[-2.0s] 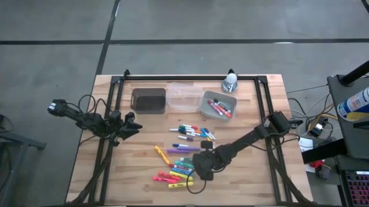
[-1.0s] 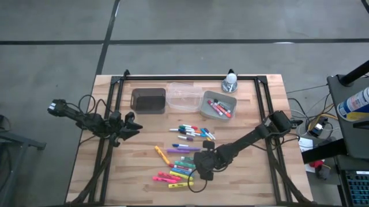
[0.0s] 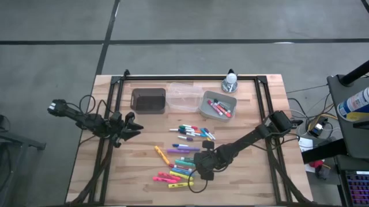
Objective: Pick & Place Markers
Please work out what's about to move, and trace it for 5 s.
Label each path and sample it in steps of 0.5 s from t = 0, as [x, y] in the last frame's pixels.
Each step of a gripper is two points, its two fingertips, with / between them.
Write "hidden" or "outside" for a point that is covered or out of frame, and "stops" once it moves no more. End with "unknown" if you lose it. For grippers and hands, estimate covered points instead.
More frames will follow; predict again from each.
dark green marker: [190, 160] [188, 152] [187, 143] [198, 128] hidden hidden hidden hidden [216, 114] stops
robot's right gripper: [201, 161]/[201, 159] [202, 155]/[202, 153] [204, 147]/[204, 144] [208, 134]/[208, 132] [220, 115]/[222, 113] [224, 108]/[225, 106] [222, 108]/[225, 102] [215, 113]/[218, 107] [197, 123]/[199, 118] [193, 126]/[196, 121] [189, 142]/[190, 137]

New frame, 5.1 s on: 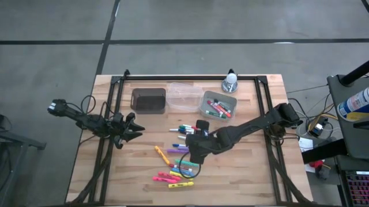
robot's right gripper: [189, 142]/[190, 137] [189, 144]/[190, 139] [186, 146]/[187, 141] [187, 146]/[187, 142] [187, 145]/[187, 142] [186, 151]/[186, 148] [187, 153]/[187, 150] [182, 155]/[182, 152] [188, 168]/[188, 166] [190, 176]/[190, 173] [190, 179]/[189, 173]

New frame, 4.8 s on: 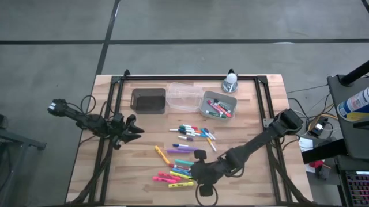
robot's left gripper: [144, 133]/[141, 137] [144, 133]/[142, 137] [144, 133]/[142, 137] [143, 131]/[141, 136] [140, 126]/[138, 132] [139, 118]/[138, 124] [143, 123]/[143, 128] [146, 134]/[145, 139] stops
robot's right gripper: [189, 178]/[188, 173] [193, 172]/[193, 167] [195, 153]/[196, 148] [199, 133]/[200, 129] [211, 113]/[213, 109] [199, 124]/[199, 121] [189, 146]/[189, 142] [185, 157]/[185, 153] [191, 164]/[191, 160] stops

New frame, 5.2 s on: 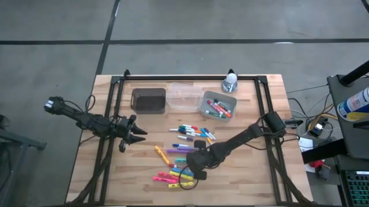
teal highlighter: [187, 161] [188, 139] [187, 113] [186, 94] [183, 93] [184, 94] [186, 96] hidden hidden [192, 99] [192, 99]
violet highlighter: [189, 148] [190, 140] stops
purple highlighter: [178, 151] [180, 141] stops
white marker with navy cap: [180, 145] [182, 136] stops
robot's right gripper: [192, 160]/[192, 158] [193, 141]/[193, 139] [192, 114]/[193, 112] [190, 97]/[191, 95] [188, 96]/[189, 94] [188, 97]/[189, 95] [189, 99]/[189, 97] [188, 99]/[189, 96] [186, 99]/[187, 95] [184, 135]/[184, 130] [193, 144]/[193, 139]

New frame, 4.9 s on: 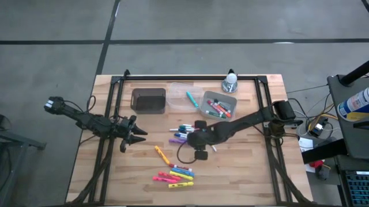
violet highlighter: [190, 140] [190, 141] [187, 138] [183, 125] [183, 106] stops
purple highlighter: [180, 141] [179, 143] [177, 153] [175, 162] stops
orange highlighter: [162, 155] [162, 155] [160, 156] [156, 159] [154, 161] stops
robot's right gripper: [192, 144]/[193, 139] [194, 145]/[195, 141] [194, 144]/[194, 142] [186, 127]/[186, 125] [188, 100]/[188, 99] [188, 99]/[189, 95] [183, 115]/[184, 109] [179, 147]/[178, 140] [178, 158]/[178, 152] [178, 158]/[178, 152] [177, 162]/[176, 155]

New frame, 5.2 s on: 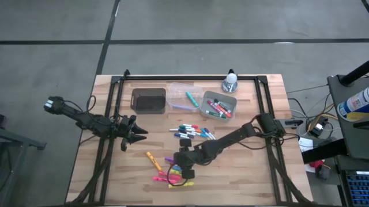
purple highlighter: [176, 161] [176, 161] [176, 155] [178, 141] [179, 125] [181, 108] [183, 95] [184, 97] stops
robot's right gripper: [177, 163]/[177, 157] [181, 163]/[181, 156] [182, 157]/[182, 152] [180, 152]/[180, 150] [182, 136]/[182, 133] [185, 109]/[186, 107] [187, 99]/[188, 97] [186, 98]/[188, 96] [186, 99]/[188, 94] [183, 118]/[183, 113] [184, 143]/[184, 138]

